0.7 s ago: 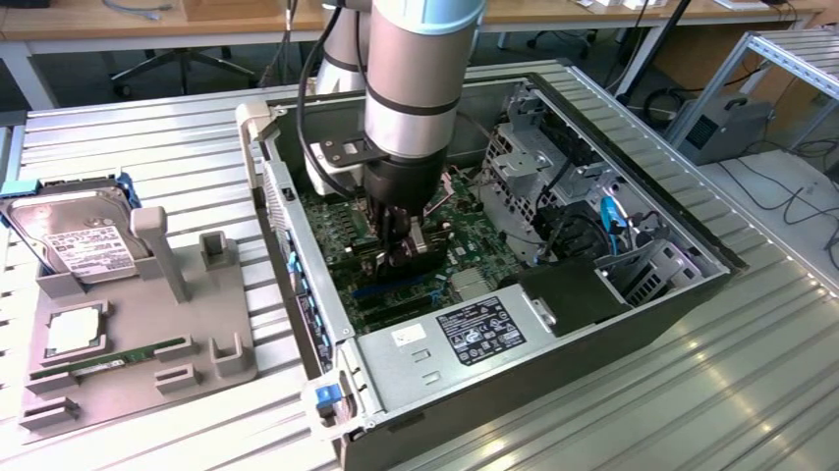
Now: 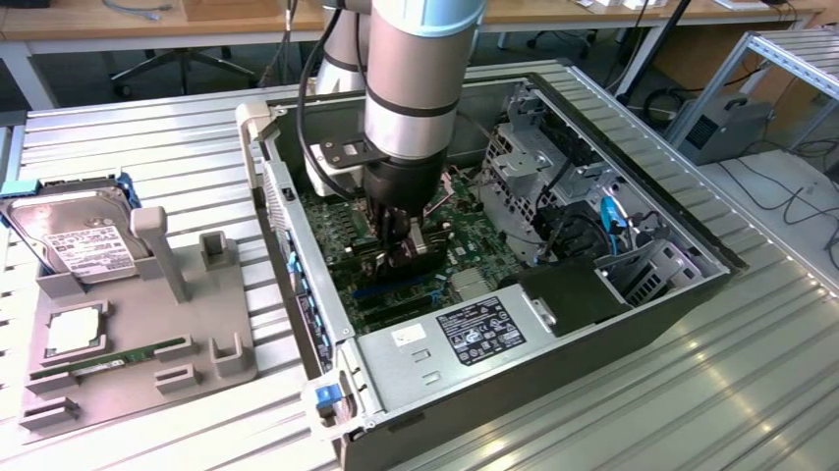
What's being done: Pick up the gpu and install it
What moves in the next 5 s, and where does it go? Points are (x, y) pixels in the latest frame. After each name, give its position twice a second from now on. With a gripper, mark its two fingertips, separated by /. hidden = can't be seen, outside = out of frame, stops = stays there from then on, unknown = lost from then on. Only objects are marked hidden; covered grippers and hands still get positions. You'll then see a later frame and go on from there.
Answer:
gripper: (452, 258)/(456, 268) (452, 258)/(456, 269) (450, 254)/(459, 272) (452, 245)/(460, 264) (452, 236)/(461, 255) (459, 239)/(464, 249) (470, 242)/(470, 242) (474, 241)/(474, 242) (474, 241)/(474, 242) (473, 241)/(473, 242) (463, 243)/(464, 244)

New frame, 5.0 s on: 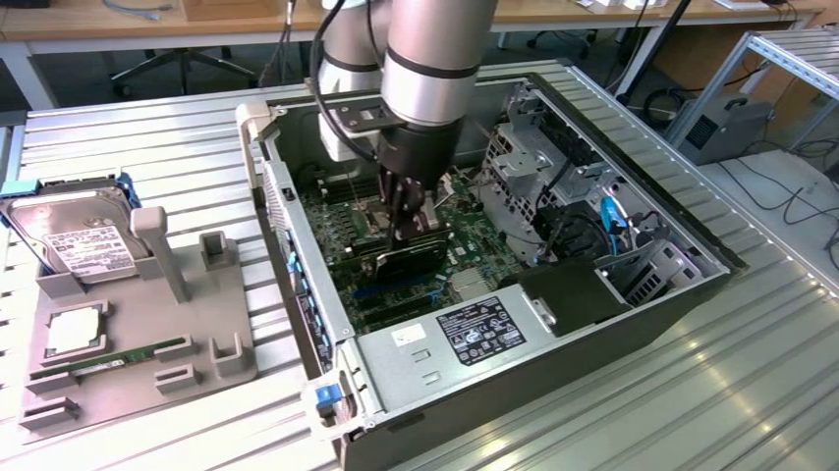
gripper: (463, 243)/(464, 244) (456, 246)/(456, 246) (452, 248)/(452, 249) (447, 250)/(448, 251) (443, 252)/(443, 252) (443, 252)/(443, 252) (444, 245)/(445, 246) (447, 243)/(447, 244) (452, 243)/(452, 243) (455, 242)/(456, 242) (462, 241)/(462, 241)

